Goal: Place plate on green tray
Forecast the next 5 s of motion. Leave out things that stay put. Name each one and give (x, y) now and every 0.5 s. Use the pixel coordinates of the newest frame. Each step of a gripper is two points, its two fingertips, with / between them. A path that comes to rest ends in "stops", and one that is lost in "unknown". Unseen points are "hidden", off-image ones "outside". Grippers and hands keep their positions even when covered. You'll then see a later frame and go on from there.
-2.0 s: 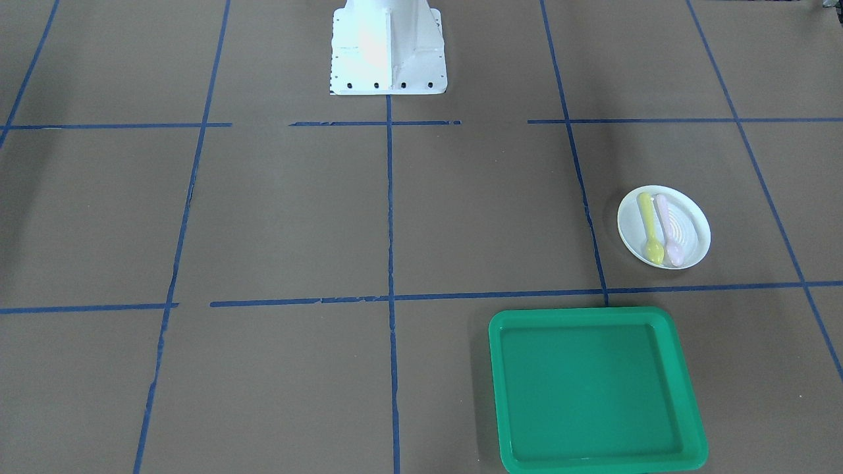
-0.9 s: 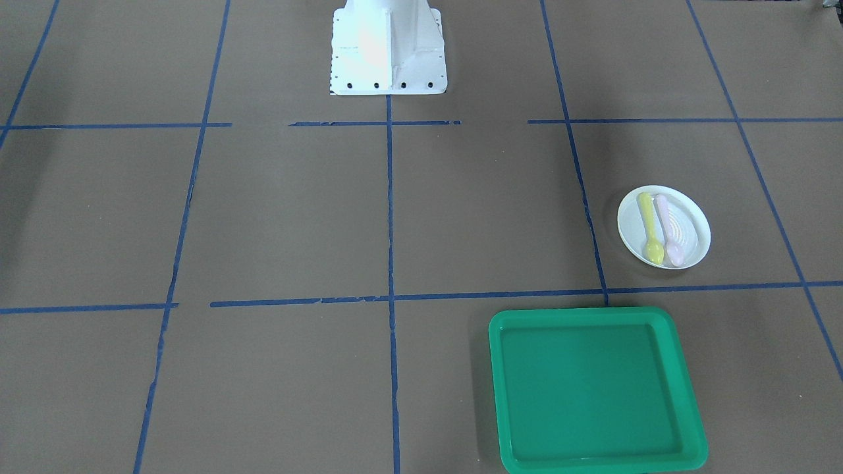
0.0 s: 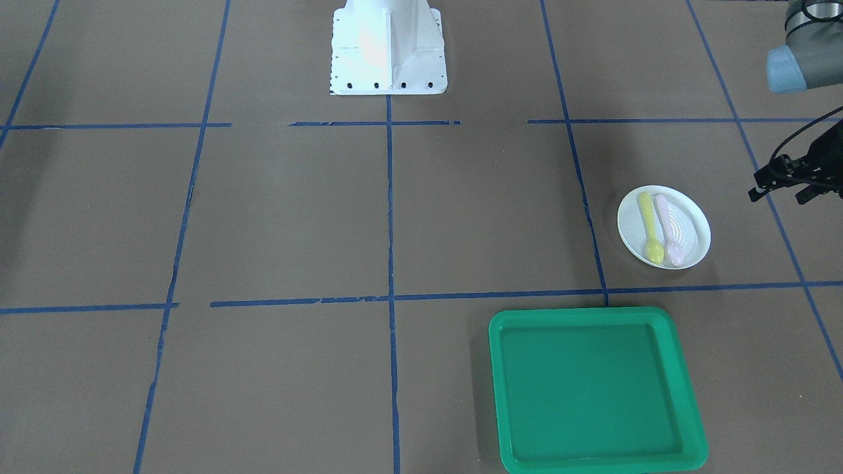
white plate with utensils: (664, 228) (664, 228) (664, 228) (664, 228) (663, 228) (662, 228) (663, 222) (667, 211) (668, 216) (665, 239) (642, 287)
robot's left gripper: (796, 200)/(752, 197) (756, 215)/(715, 214) (734, 225)/(694, 225) (725, 230)/(692, 229) (716, 229)/(685, 228) (711, 229)/(686, 228) (699, 228)/(696, 228) (704, 215)/(702, 215) (719, 202)/(718, 202) (711, 230)/(710, 230) (678, 295)/(677, 295)

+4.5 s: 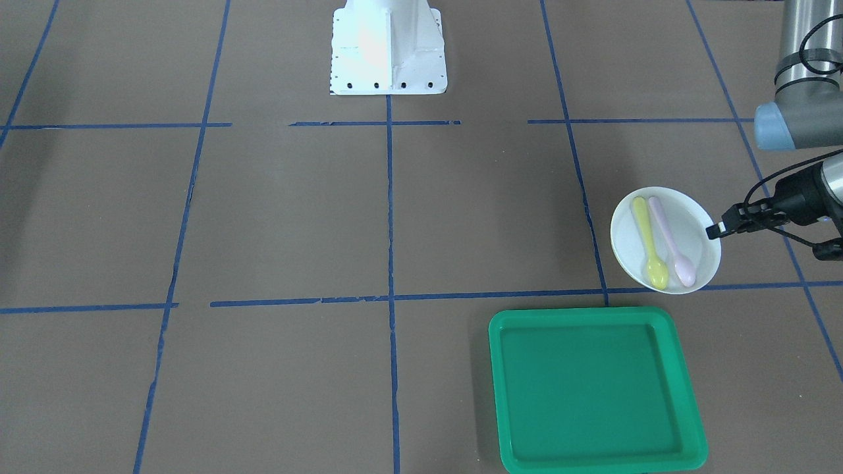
white plate with utensils: (665, 241) (641, 291) (616, 341) (597, 377) stops
robot's left gripper: (709, 235)/(708, 234) (676, 299)/(675, 299) (642, 338)/(641, 339) (630, 342)/(629, 343) (638, 335)/(625, 348) (666, 317)/(641, 335) (719, 287)/(684, 294) (815, 260)/(761, 252) outside outside outside

